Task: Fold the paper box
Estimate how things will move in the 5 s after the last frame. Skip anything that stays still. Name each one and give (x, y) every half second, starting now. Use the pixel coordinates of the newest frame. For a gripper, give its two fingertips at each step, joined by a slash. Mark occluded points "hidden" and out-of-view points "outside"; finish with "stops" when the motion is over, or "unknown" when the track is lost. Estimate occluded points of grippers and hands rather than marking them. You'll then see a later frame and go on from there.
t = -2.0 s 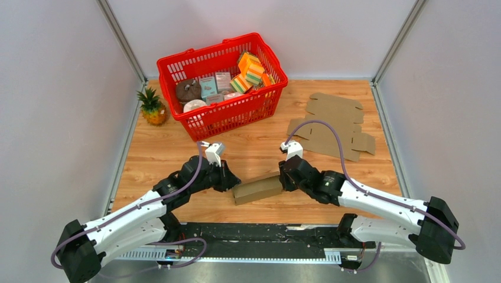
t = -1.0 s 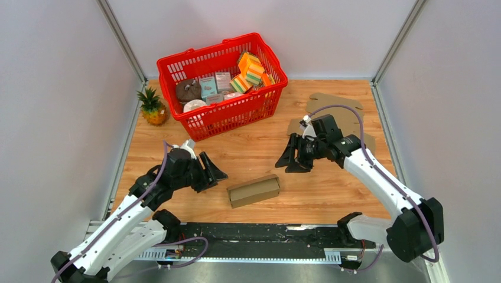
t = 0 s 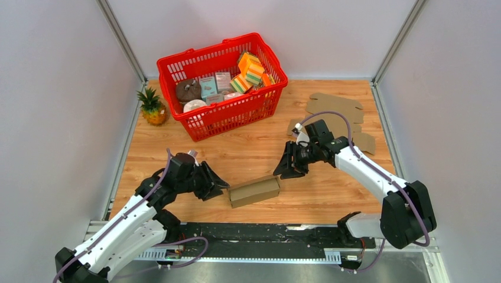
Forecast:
folded cardboard box: (254, 191) (254, 191) (254, 192) (254, 192) (254, 192) (254, 192) (252, 185) (246, 162) (236, 169) (215, 174) (175, 192)
robot's left gripper: (223, 191)/(228, 185) (227, 188)/(230, 186) (230, 197)/(230, 197) (220, 192)/(229, 188) (228, 195)/(233, 193) (229, 195)/(231, 194) (227, 182)/(229, 181) (219, 178)/(221, 178) (205, 171)/(214, 171) (199, 177)/(208, 178) (191, 179)/(200, 181)
robot's right gripper: (274, 173)/(280, 176) (273, 175)/(278, 177) (274, 181)/(278, 182) (273, 178)/(283, 178) (274, 183)/(278, 184) (275, 184)/(276, 185) (271, 168)/(272, 168) (268, 169)/(269, 169) (260, 163)/(272, 162) (242, 165)/(247, 166) (191, 184)/(197, 187)

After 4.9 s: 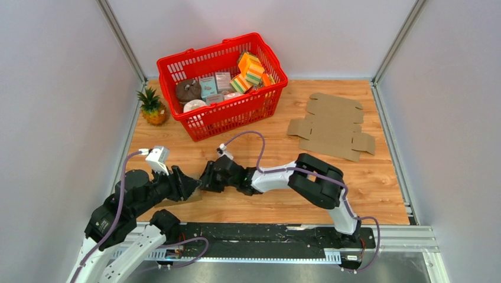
folded cardboard box: (176, 192) (167, 189) stops
die-cut cardboard box blank: (331, 127) (331, 127) (331, 127) (329, 123) (328, 120) (328, 120) (319, 141) (309, 149) (305, 148) (290, 151) (273, 165)
robot's left gripper: (192, 179)/(201, 180) (193, 178)/(204, 181) (230, 164)/(239, 165) (234, 166)/(242, 168) (225, 168)/(234, 171) (230, 163)/(240, 169) (280, 160)/(287, 180) (313, 170)/(314, 188) (308, 163)/(309, 167) (298, 156)/(298, 156) (271, 155)/(271, 155)
robot's right gripper: (196, 183)/(202, 185) (193, 183)/(209, 187) (319, 134)/(336, 148) (364, 138)/(371, 156) (360, 132)/(360, 135) (357, 119)/(357, 119) (348, 141)/(348, 141) (340, 146)/(340, 146) (334, 145)/(334, 145) (325, 136)/(329, 146) (307, 136)/(323, 135)

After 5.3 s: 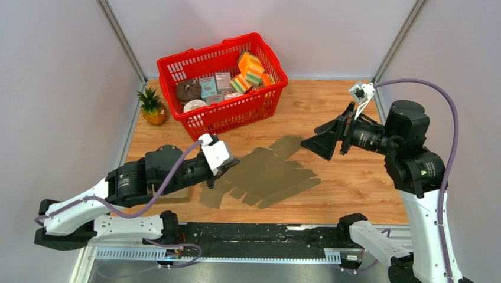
die-cut cardboard box blank: (262, 176) (260, 191) (259, 200) (257, 196) (255, 190) (258, 187) (257, 187) (258, 183) (263, 179) (264, 179) (258, 182)
robot's left gripper: (241, 160)/(241, 160) (250, 170)/(250, 170) (251, 169)/(251, 169) (251, 163)/(251, 163) (218, 138)/(229, 145) (212, 148)/(224, 151) (227, 146)/(232, 147) (233, 147)/(233, 147) stops
robot's right gripper: (301, 141)/(314, 129) (267, 156)/(278, 141) (263, 160)/(269, 148) (263, 156)/(263, 155) (268, 150)/(268, 150) (268, 150)/(268, 150) (268, 151)/(268, 151) (260, 152)/(267, 143) (252, 154)/(262, 141) (249, 154)/(255, 140) (253, 151)/(253, 151)

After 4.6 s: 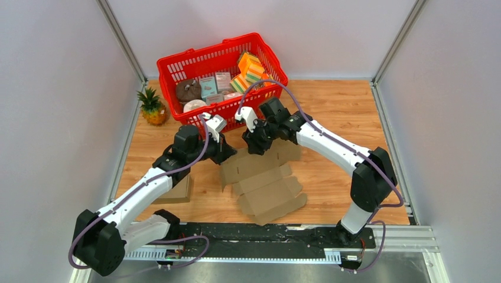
robot's left gripper: (236, 151)/(236, 151) (235, 147)/(239, 149) (248, 147)/(253, 149) (240, 149)/(245, 152) (227, 164)/(238, 166) (232, 160)/(244, 163) (234, 163)/(245, 165) (246, 171)/(253, 173) (230, 152)/(243, 157) (233, 142)/(245, 147) (242, 144)/(242, 144)
robot's right gripper: (250, 152)/(254, 144) (256, 151)/(256, 151) (259, 152)/(259, 152) (263, 149)/(263, 149) stops

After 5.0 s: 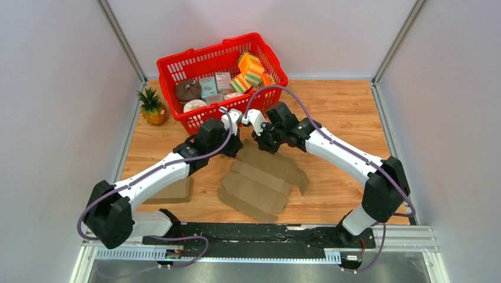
die-cut cardboard box blank: (260, 180) (256, 173) (256, 170) (260, 170) (265, 170) (268, 170) (271, 168) (274, 166) (276, 165) (276, 163) (279, 163)
robot's left gripper: (242, 145)/(242, 145) (235, 142)/(235, 142) (236, 140)/(236, 140) (235, 143)/(235, 143) (231, 147)/(239, 147) (206, 156)/(218, 155) (220, 174)/(228, 174) (232, 168)/(239, 169) (240, 169)/(247, 171) (224, 166)/(236, 168) (239, 165)/(246, 169)
robot's right gripper: (261, 148)/(261, 148) (264, 138)/(286, 131) (254, 133)/(266, 150) (262, 133)/(265, 143) (264, 138)/(264, 139) stops

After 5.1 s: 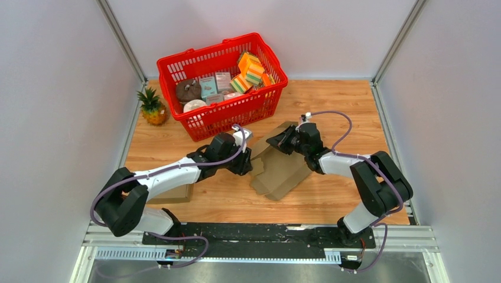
die-cut cardboard box blank: (279, 163) (280, 164) (280, 167) (281, 169) (276, 175) (274, 178) stops
robot's left gripper: (246, 165)/(252, 168) (245, 165)/(253, 169) (247, 164)/(254, 166) (247, 160)/(253, 162) (245, 157)/(246, 157) (244, 159)/(244, 159) stops
robot's right gripper: (267, 140)/(268, 140) (269, 141)/(269, 141) (271, 143)/(271, 143) (273, 144)/(273, 144) (272, 147)/(272, 147) (272, 150)/(272, 150) (279, 149)/(297, 156) (286, 148)/(298, 150) (280, 150)/(285, 153) (282, 149)/(291, 153) (296, 165)/(296, 165)

